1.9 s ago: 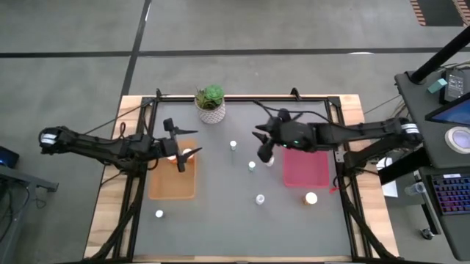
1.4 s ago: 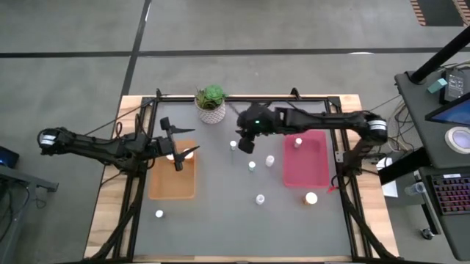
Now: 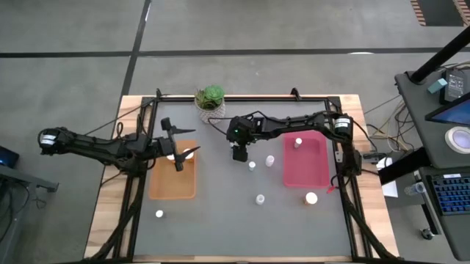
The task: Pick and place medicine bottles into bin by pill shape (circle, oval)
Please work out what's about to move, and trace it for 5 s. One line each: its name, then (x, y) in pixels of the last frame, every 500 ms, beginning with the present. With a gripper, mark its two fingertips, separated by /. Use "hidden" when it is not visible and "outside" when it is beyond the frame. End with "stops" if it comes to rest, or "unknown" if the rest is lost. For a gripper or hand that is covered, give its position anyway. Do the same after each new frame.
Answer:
small white-capped teal bottle: (233, 145) (233, 145) hidden (236, 144) (251, 152) (270, 154) (295, 149) hidden hidden hidden hidden
robot's right gripper: (229, 146)/(231, 137) (230, 145)/(230, 139) (229, 146)/(230, 141) (231, 143)/(232, 138) (244, 153)/(245, 147) (266, 158)/(269, 153) (293, 151)/(297, 147) (305, 149)/(310, 147) (307, 142)/(312, 140) stops

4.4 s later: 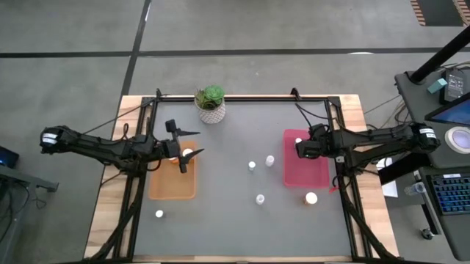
robot's left gripper: (200, 133)/(204, 148) (200, 133)/(204, 148) (200, 133)/(204, 148) (200, 133)/(204, 148) (200, 133)/(204, 148) (201, 134)/(205, 149) (208, 137)/(211, 151) (215, 138)/(219, 152) (226, 147)/(228, 162) (224, 172)/(224, 182) (180, 230)/(186, 236)
robot's right gripper: (307, 142)/(312, 140) (309, 142)/(314, 141) (309, 141)/(314, 140) (307, 142)/(315, 141) (304, 138)/(312, 136) (286, 146)/(293, 141) (269, 158)/(272, 149) (269, 158)/(271, 149) (276, 157)/(278, 147) stops

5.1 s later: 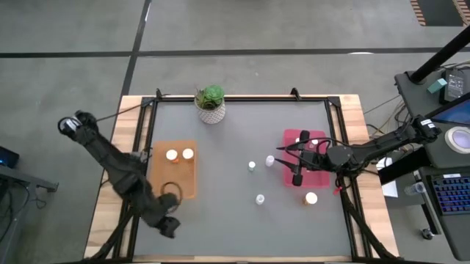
robot's left gripper: (164, 231)/(172, 238) (152, 212)/(165, 216) (150, 212)/(163, 216) (154, 211)/(163, 214) (156, 214)/(163, 216) (156, 218)/(160, 220) (187, 209)/(191, 212) (173, 183)/(176, 186) (163, 177)/(167, 180) stops

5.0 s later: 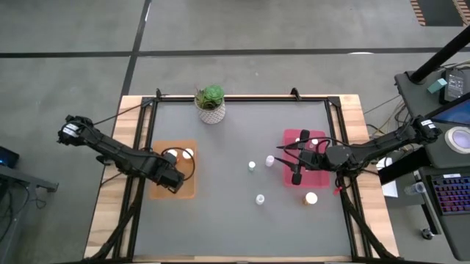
robot's left gripper: (164, 176)/(167, 179) (162, 177)/(166, 180) (161, 176)/(167, 181) (159, 176)/(165, 181) (174, 173)/(179, 178) (209, 171)/(209, 180) (218, 161)/(217, 171) (218, 153)/(218, 162) (209, 150)/(210, 160) stops
robot's right gripper: (276, 157)/(277, 147) (276, 157)/(277, 147) (276, 157)/(277, 147) (276, 157)/(277, 147) (276, 156)/(277, 147) (276, 156)/(278, 147) (276, 156)/(277, 147) (268, 155)/(271, 146) (260, 154)/(263, 146) (250, 161)/(253, 153) (249, 167)/(252, 157)

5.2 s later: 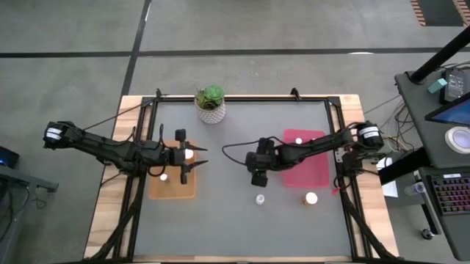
robot's right gripper: (250, 168)/(252, 157) (248, 167)/(250, 157) (248, 168)/(250, 159) (248, 168)/(249, 163) (247, 168)/(248, 162) (255, 161)/(256, 156) (277, 157)/(280, 152) (297, 159)/(301, 155) (300, 162)/(304, 159) stops

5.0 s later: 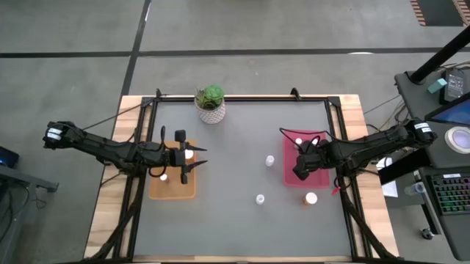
robot's right gripper: (299, 163)/(303, 159) (298, 164)/(305, 158) (293, 162)/(299, 156) (279, 161)/(285, 155) (271, 165)/(275, 156) (267, 161)/(270, 151) (267, 163)/(270, 154) (265, 164)/(268, 154) (265, 164)/(267, 157) (258, 161)/(261, 155) (233, 168)/(232, 163)

